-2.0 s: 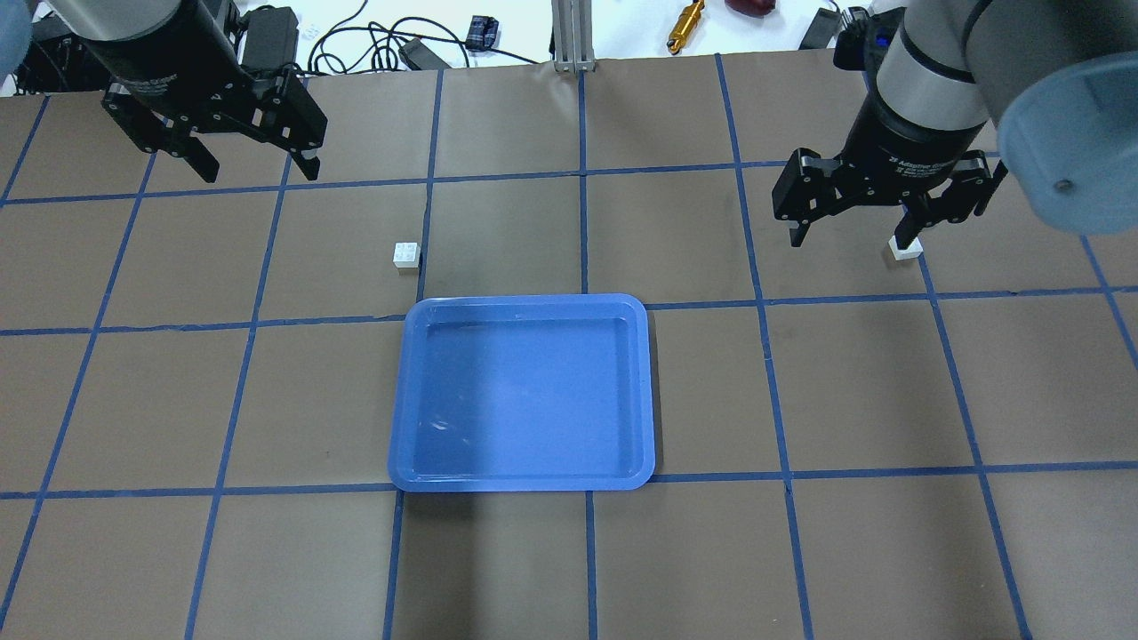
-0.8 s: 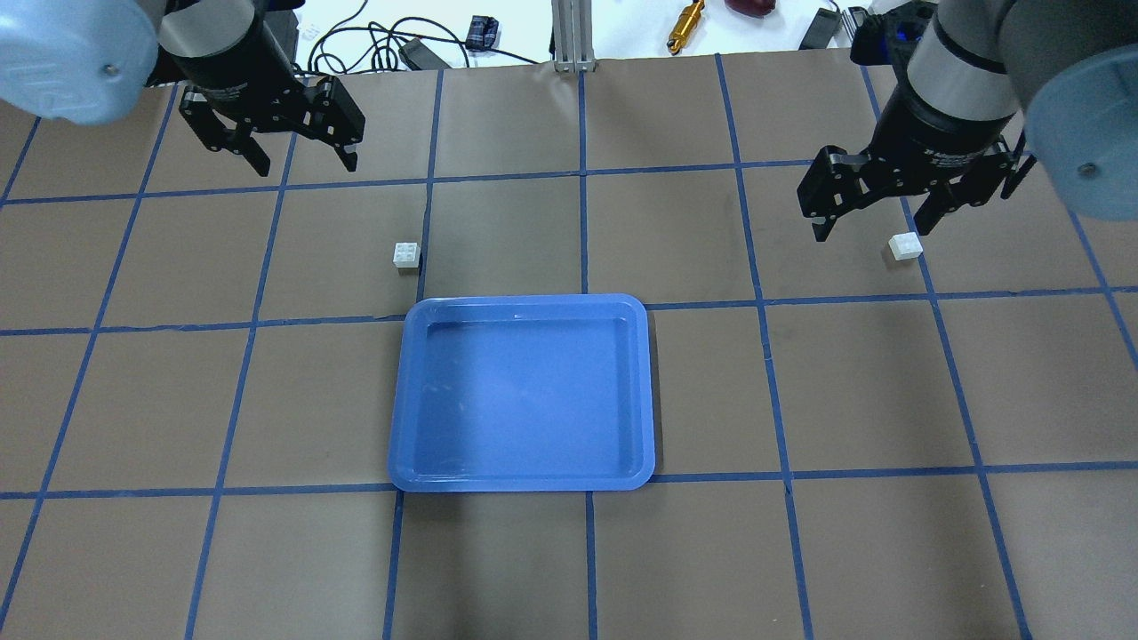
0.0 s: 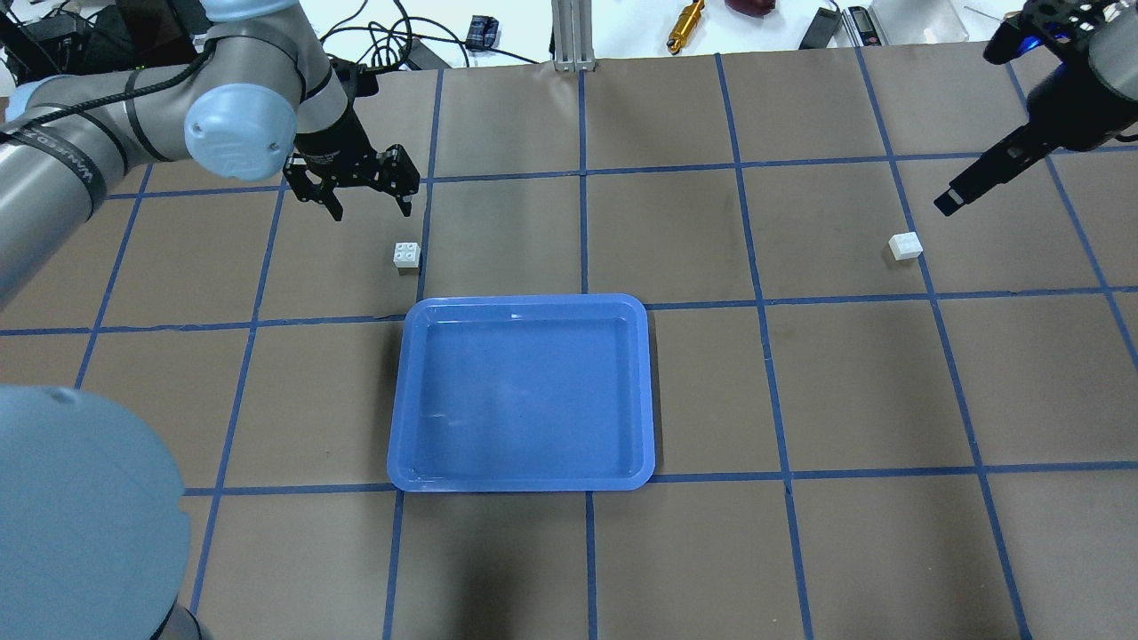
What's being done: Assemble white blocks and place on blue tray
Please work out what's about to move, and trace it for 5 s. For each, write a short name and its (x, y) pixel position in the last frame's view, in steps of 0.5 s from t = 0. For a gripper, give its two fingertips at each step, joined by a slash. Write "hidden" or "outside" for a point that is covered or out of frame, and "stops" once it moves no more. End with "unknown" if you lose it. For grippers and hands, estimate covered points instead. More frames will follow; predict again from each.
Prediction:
small white block: (405, 256) (405, 256) (405, 256) (404, 256) (400, 245) (404, 243) (426, 273) (455, 310) (484, 354) (497, 377) (508, 395)
small white block: (905, 247) (905, 247) (905, 247) (905, 247) (905, 247) (905, 247) (905, 247) (905, 247) (905, 247) (895, 238) (882, 226)
robot's left gripper: (344, 218)/(406, 214) (366, 249)/(423, 246) (375, 259)/(428, 255) (387, 260)/(420, 258) (392, 253)/(414, 252) (393, 239)/(416, 238) (416, 268)/(440, 267) (446, 317)/(471, 316) (478, 366)/(503, 366) (495, 384)/(520, 383) (499, 409)/(524, 408)
robot's right gripper: (942, 207)/(990, 176) (963, 217)/(984, 172) (962, 240)/(966, 188) (974, 254)/(964, 199) (969, 258)/(957, 205) (958, 258)/(942, 207) (943, 262)/(921, 210) (928, 268)/(907, 217) (923, 268)/(904, 223) (913, 256)/(905, 237) (908, 242)/(901, 222)

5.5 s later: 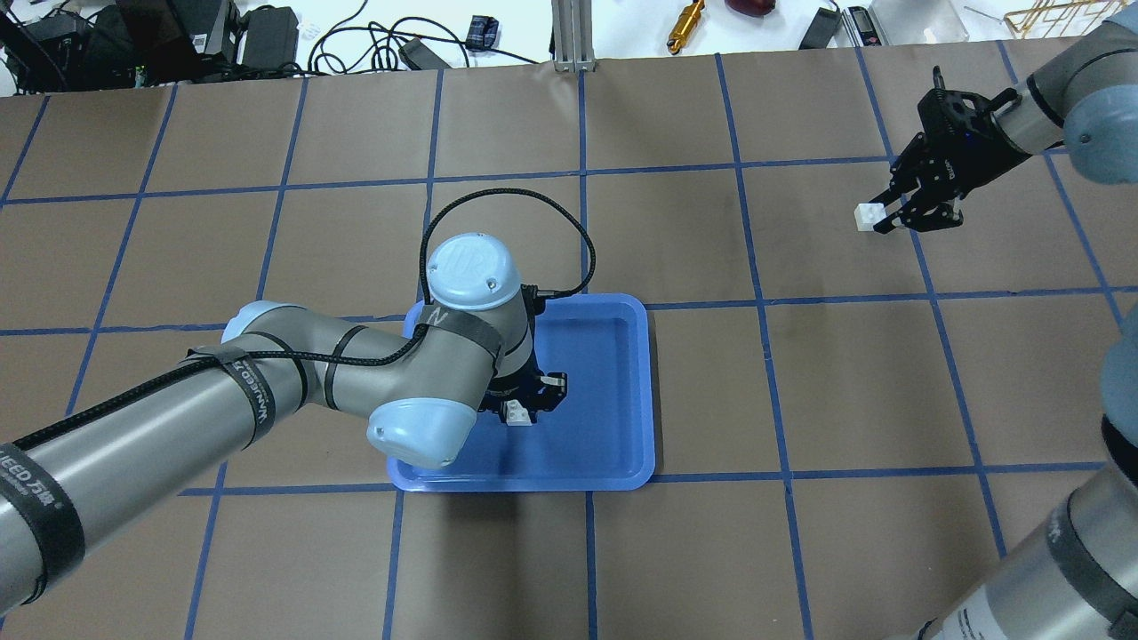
small white block: (870, 215) (791, 236) (722, 260) (667, 284) (626, 307) (604, 326) (590, 357) (570, 378) (563, 386) (559, 394) (555, 402)
robot's left gripper: (507, 418)/(532, 418) (493, 416)/(545, 416) (475, 394)/(531, 390) (452, 385)/(512, 377) (454, 406)/(494, 400) (477, 415)/(478, 415) (492, 416)/(492, 416) (500, 411)/(500, 411) (499, 417)/(499, 417) stops
robot's right gripper: (863, 231)/(859, 211) (795, 250)/(792, 229) (729, 272)/(728, 250) (668, 299)/(669, 276) (627, 323)/(629, 299) (605, 348)/(607, 324) (591, 373)/(593, 349) (574, 393)/(575, 369) (567, 401)/(568, 377) (556, 411)/(558, 387) (554, 417)/(556, 393)

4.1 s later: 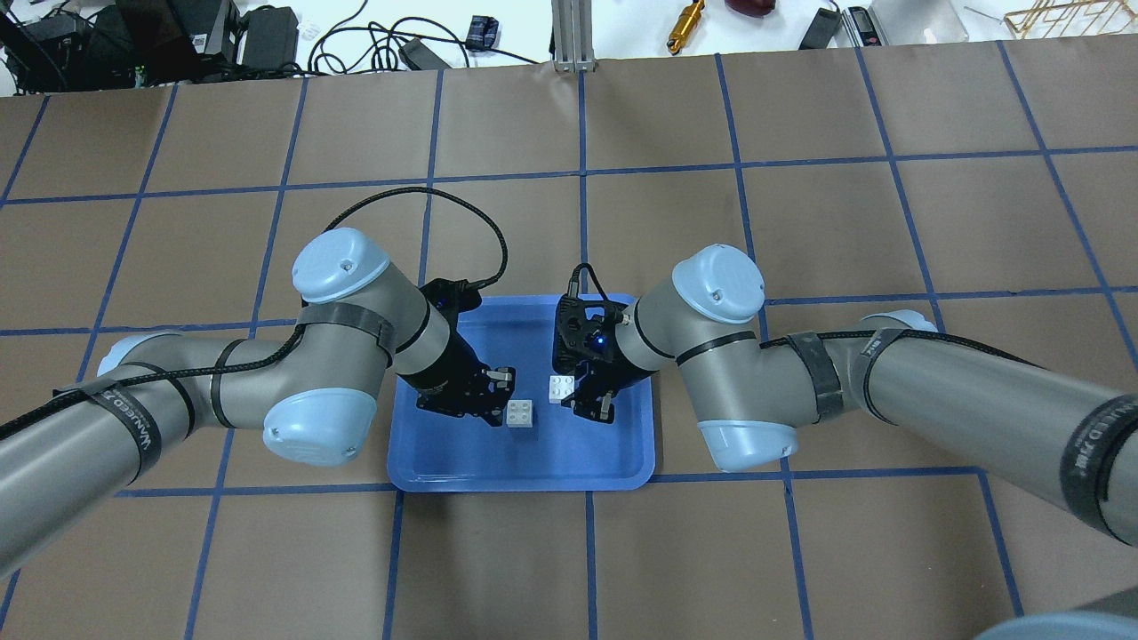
small white block: (562, 388) (558, 395) (554, 403) (551, 409) stops
robot's right gripper: (566, 402)/(567, 379) (554, 412)/(556, 388) (555, 419)/(557, 396) (555, 423)/(557, 399) (554, 421)/(556, 398) (554, 423)/(555, 399) (553, 423)/(554, 399) (552, 423)/(554, 399) (547, 439)/(550, 388) (546, 440)/(551, 380) (541, 416)/(555, 356)

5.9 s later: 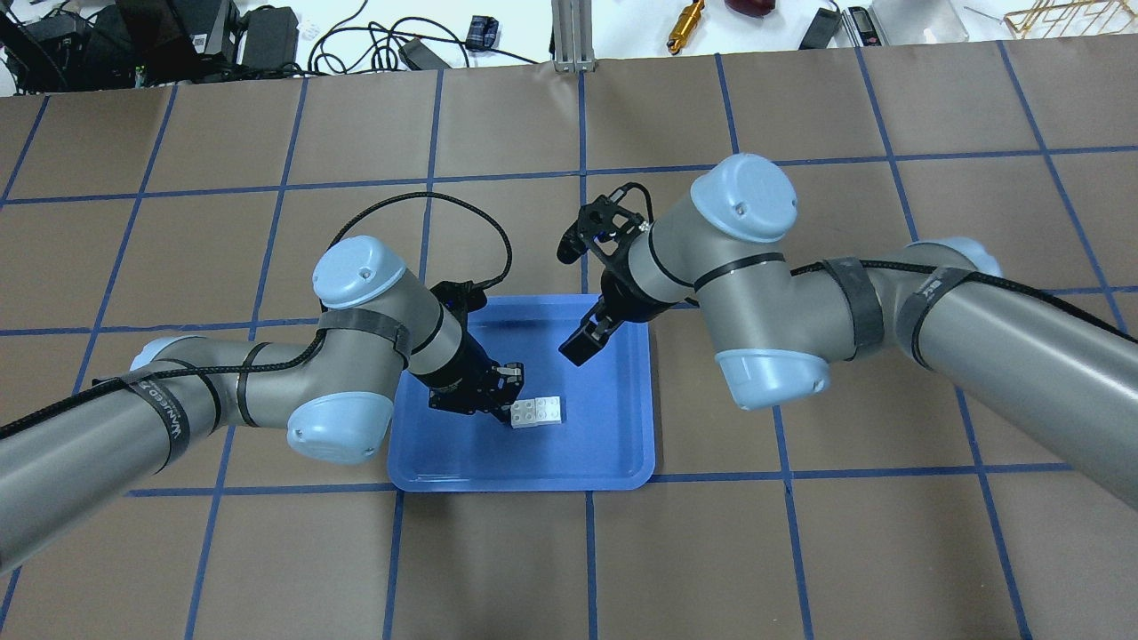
robot's left gripper: (507, 416)/(507, 416) (507, 415)/(508, 415) (507, 415)/(508, 415) (507, 415)/(508, 415) (509, 416)/(509, 416) (507, 408)/(507, 407) (488, 372)/(489, 372) (438, 337)/(439, 337) (379, 302)/(380, 302) (330, 276)/(330, 276) (271, 226)/(311, 226)
robot's right gripper: (566, 349)/(604, 303) (640, 256)/(692, 228) (711, 219)/(783, 208) (731, 184)/(816, 193) (747, 176)/(839, 192) (760, 193)/(854, 209) (777, 201)/(873, 216) (788, 201)/(886, 215) stops

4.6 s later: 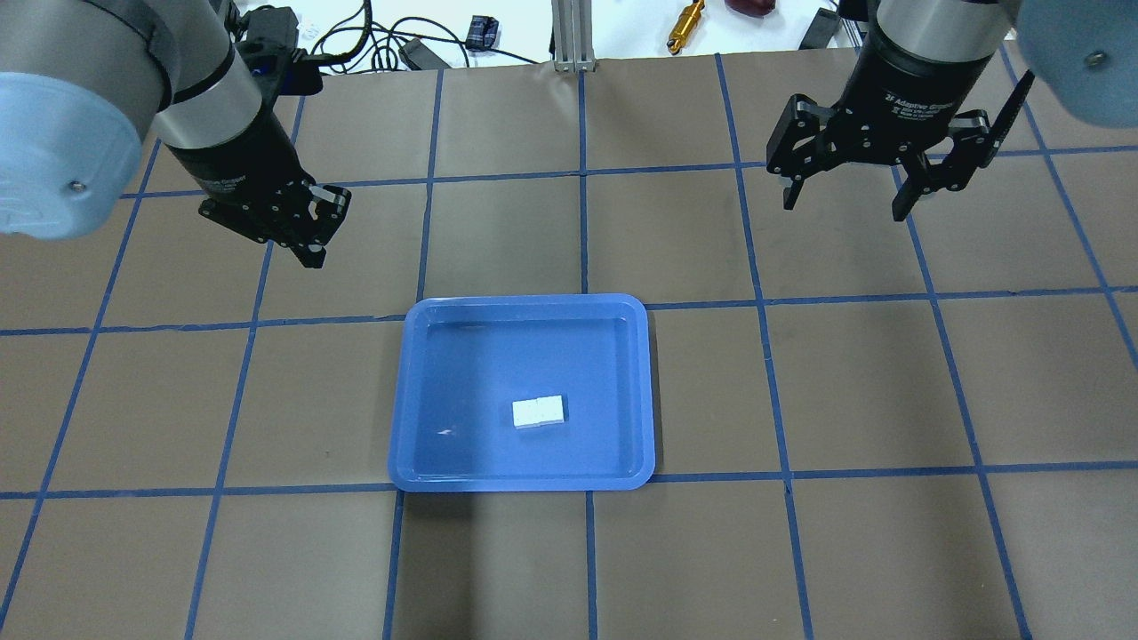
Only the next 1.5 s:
robot's left gripper: (318, 263)/(319, 263) (250, 212)/(316, 212) (233, 189)/(323, 190) (225, 190)/(317, 191)

